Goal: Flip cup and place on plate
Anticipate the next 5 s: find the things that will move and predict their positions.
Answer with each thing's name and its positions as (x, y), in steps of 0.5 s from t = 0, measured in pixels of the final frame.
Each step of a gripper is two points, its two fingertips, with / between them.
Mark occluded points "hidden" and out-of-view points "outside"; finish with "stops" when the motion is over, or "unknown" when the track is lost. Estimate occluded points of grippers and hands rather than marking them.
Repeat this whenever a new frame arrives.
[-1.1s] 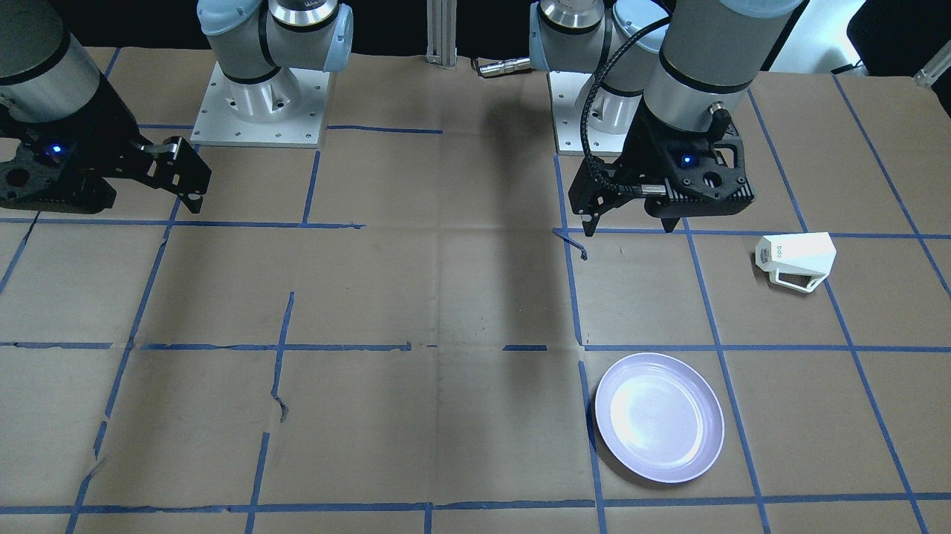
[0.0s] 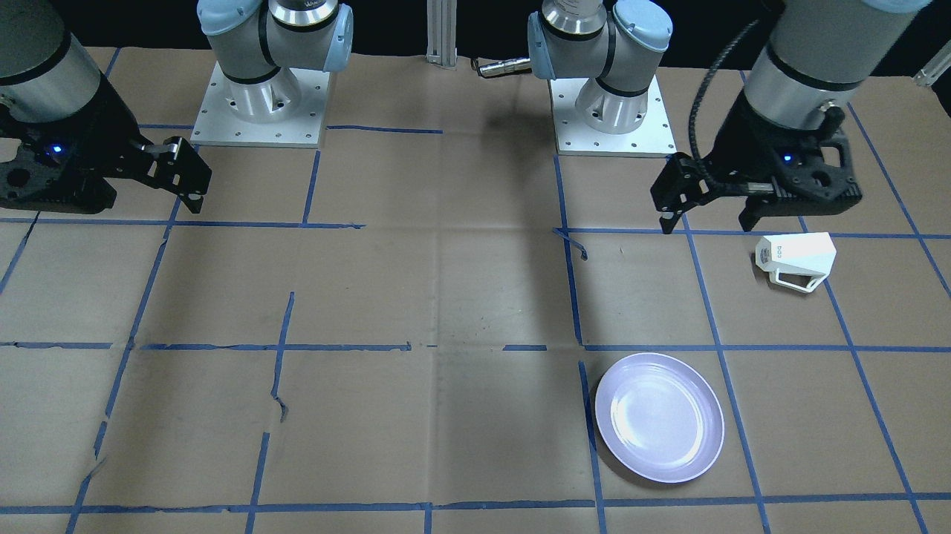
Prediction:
white faceted cup with handle: (795, 260) (795, 260) (795, 260) (795, 260) (795, 260) (795, 260) (795, 260) (795, 259) (795, 255) (820, 238) (847, 220)
robot's left gripper: (741, 228)/(669, 230) (914, 202)/(845, 199) outside/(944, 157) outside/(942, 162) (915, 218)/(893, 195) (859, 242)/(859, 214) (830, 253)/(842, 225) (818, 253)/(836, 226) (817, 243)/(820, 238) (828, 236)/(829, 235) (885, 194)/(886, 192)

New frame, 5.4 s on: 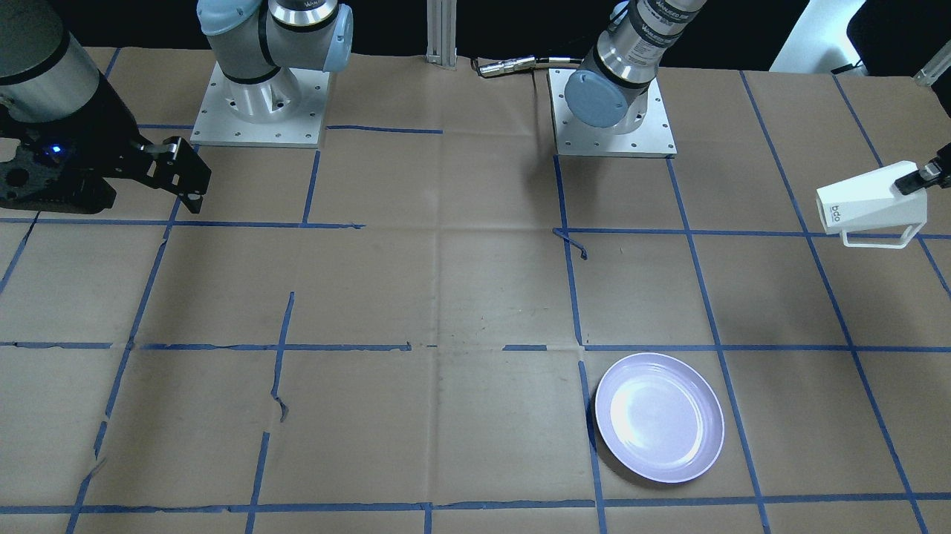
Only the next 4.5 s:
white faceted cup with handle: (871, 205) (822, 261) (774, 317) (723, 377) (690, 409) (676, 409) (663, 408) stops
robot's left gripper: (894, 193)/(895, 192) (847, 262)/(845, 262) (743, 318)/(741, 318) (690, 366)/(688, 365) (660, 399)/(658, 399) (652, 403)/(650, 403) (676, 399)/(641, 395) (709, 339)/(641, 336) (679, 230)/(610, 232) (653, 184)/(583, 185)

